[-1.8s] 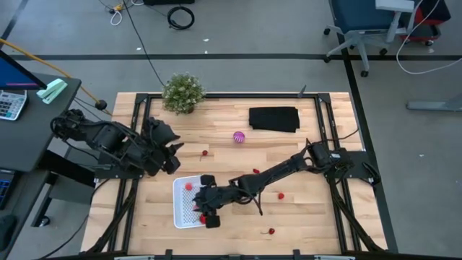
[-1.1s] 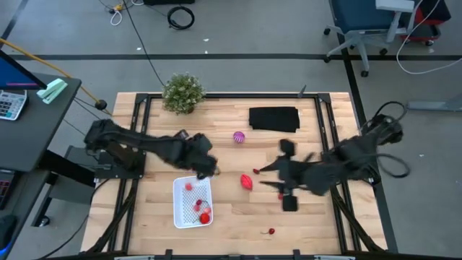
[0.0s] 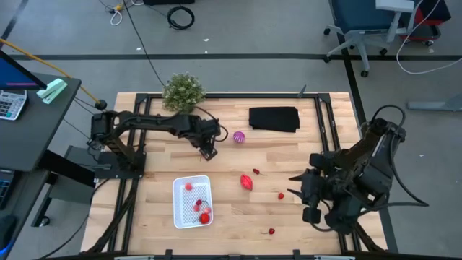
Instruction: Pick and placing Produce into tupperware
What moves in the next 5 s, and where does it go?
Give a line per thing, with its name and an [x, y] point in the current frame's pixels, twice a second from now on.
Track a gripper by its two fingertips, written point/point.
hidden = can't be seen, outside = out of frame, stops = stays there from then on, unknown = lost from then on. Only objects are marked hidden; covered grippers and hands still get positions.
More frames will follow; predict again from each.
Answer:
robot's left gripper: [203, 143]/[208, 149] [201, 147]/[206, 155] [202, 149]/[207, 156] [211, 151]/[212, 153] [191, 185]/[192, 187] [186, 190]/[190, 198] [191, 190]/[194, 200] [190, 150]/[193, 160] [183, 133]/[188, 142] stops
robot's right gripper: [287, 189]/[289, 179] [287, 188]/[289, 178] [287, 186]/[289, 176] [287, 186]/[289, 176] [287, 185]/[289, 175] [277, 184]/[281, 175] [254, 154]/[259, 141] [241, 141]/[247, 132] [230, 140]/[236, 131] [235, 142]/[241, 133] [240, 147]/[246, 138]

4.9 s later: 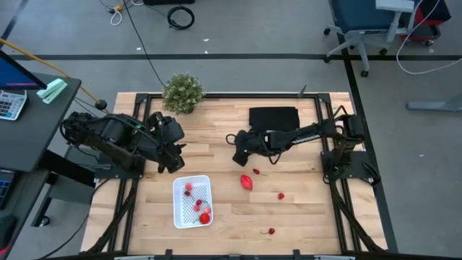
purple striped onion: hidden hidden hidden hidden [232, 160] [221, 195] [213, 237] [196, 250] [189, 255] stops
robot's left gripper: [182, 136]/[186, 144] [181, 140]/[185, 148] [181, 142]/[185, 151] [181, 142]/[185, 151] [181, 142]/[185, 151] [185, 143]/[189, 152] [185, 145]/[189, 154] [185, 149]/[189, 158] [185, 149]/[189, 158] [185, 151]/[189, 160] [178, 231]/[176, 243]
robot's right gripper: [238, 145]/[244, 136] [247, 147]/[254, 139] [252, 148]/[259, 140] [251, 150]/[257, 143] [230, 160]/[235, 153] [201, 184]/[203, 174] [204, 194]/[205, 184] [234, 232]/[230, 218] [233, 226]/[231, 213] [233, 234]/[231, 221] [234, 240]/[232, 233]

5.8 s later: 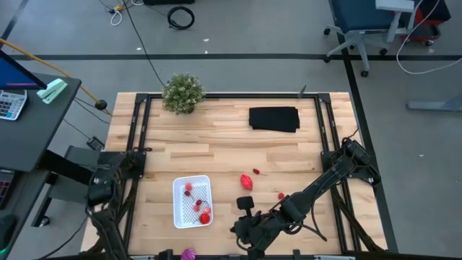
purple striped onion: [188, 255] [188, 255] [188, 255] [194, 248] [209, 234] [226, 222] [231, 216] [229, 214] [228, 213] hidden hidden
white plastic basket: [193, 201] [193, 201] [193, 201] [193, 201] [193, 200] [193, 192] [193, 188] stops
dark red cherry: [199, 202] [199, 202] [199, 202] [199, 202] [199, 201] [199, 195] hidden hidden [199, 191] stops
small pink cherry: [196, 208] [196, 208] [196, 208] [196, 208] [196, 207] [197, 200] hidden hidden [198, 196] stops
small pink fruit: [206, 210] [206, 210] [206, 210] [206, 210] [207, 209] [208, 199] [208, 194] stops
round red tomato: [204, 218] [204, 218] [204, 218] [204, 218] [205, 217] [206, 208] [206, 203] stops
robot's left gripper: outside outside outside [187, 257]/outside [202, 236]/[204, 244] [218, 211]/[221, 219] [220, 203]/[223, 212] [200, 184]/[203, 194] [196, 186]/[199, 196] stops
robot's right gripper: [231, 231]/[231, 231] [230, 229]/[230, 229] [230, 229]/[230, 228] [230, 229]/[230, 228] [230, 229]/[230, 229] [253, 248]/[251, 244] [239, 237]/[238, 223] [231, 226]/[233, 210] [228, 219]/[231, 203] [224, 212]/[227, 197] [223, 211]/[227, 199]

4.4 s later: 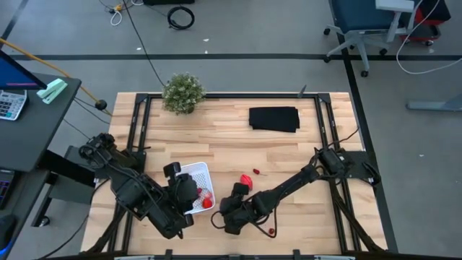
purple striped onion: hidden hidden hidden hidden hidden [213, 193] [196, 189] [195, 192] [193, 190] [191, 188] [190, 187]
dark red cherry: [199, 191] [199, 191] [199, 191] [199, 191] [199, 191] [199, 191] hidden hidden hidden hidden [192, 170]
small pink cherry: [198, 196] [198, 196] [198, 196] [198, 196] [198, 196] [198, 196] hidden hidden hidden hidden [190, 202]
robot's left gripper: [196, 186]/[198, 196] [196, 186]/[198, 196] [195, 186]/[198, 196] [195, 186]/[198, 196] [195, 186]/[198, 196] [193, 181]/[196, 191] [183, 165]/[186, 176] stops
robot's right gripper: [224, 213]/[227, 198] [222, 210]/[226, 197] [228, 210]/[231, 198] [229, 209]/[232, 199] [227, 210]/[230, 199] [206, 199]/[209, 187] [188, 198]/[189, 187] [191, 200]/[191, 188] [187, 192]/[187, 180] [196, 185]/[196, 171] [244, 194]/[246, 180]

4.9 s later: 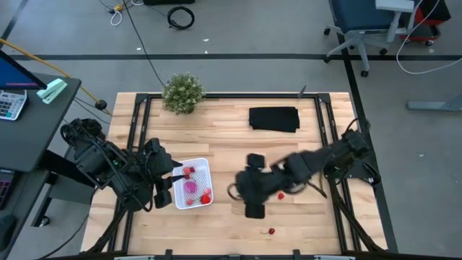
large red strawberry: hidden [246, 182] [246, 182] [246, 182] [246, 182] hidden [245, 186] [240, 183] [231, 179] [217, 175] [199, 175]
robot's right gripper: [238, 196]/[239, 181] [246, 193]/[252, 182] [244, 179]/[252, 171] [243, 183]/[251, 175] [242, 185]/[249, 177] [241, 187]/[248, 179] [241, 191]/[248, 182] [241, 191]/[248, 182] [235, 193]/[241, 184] [208, 173]/[215, 163] [199, 190]/[202, 178]

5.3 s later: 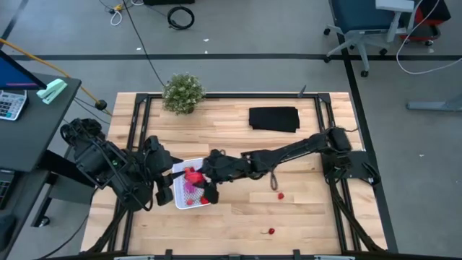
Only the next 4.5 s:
robot's left gripper: [183, 161]/[186, 172] [180, 155]/[183, 165] [180, 155]/[183, 165] [180, 155]/[183, 165] [179, 155]/[183, 165] [182, 157]/[185, 167] [198, 159]/[202, 169] [250, 181]/[251, 190] [260, 166]/[260, 174] [264, 174]/[264, 181]
robot's right gripper: [193, 185]/[196, 173] [189, 187]/[192, 176] [193, 185]/[196, 175] [195, 191]/[195, 178] [192, 182]/[194, 170] [250, 180]/[252, 167] [277, 179]/[281, 165] [280, 192]/[285, 181] [279, 189]/[284, 178] [275, 181]/[280, 170]

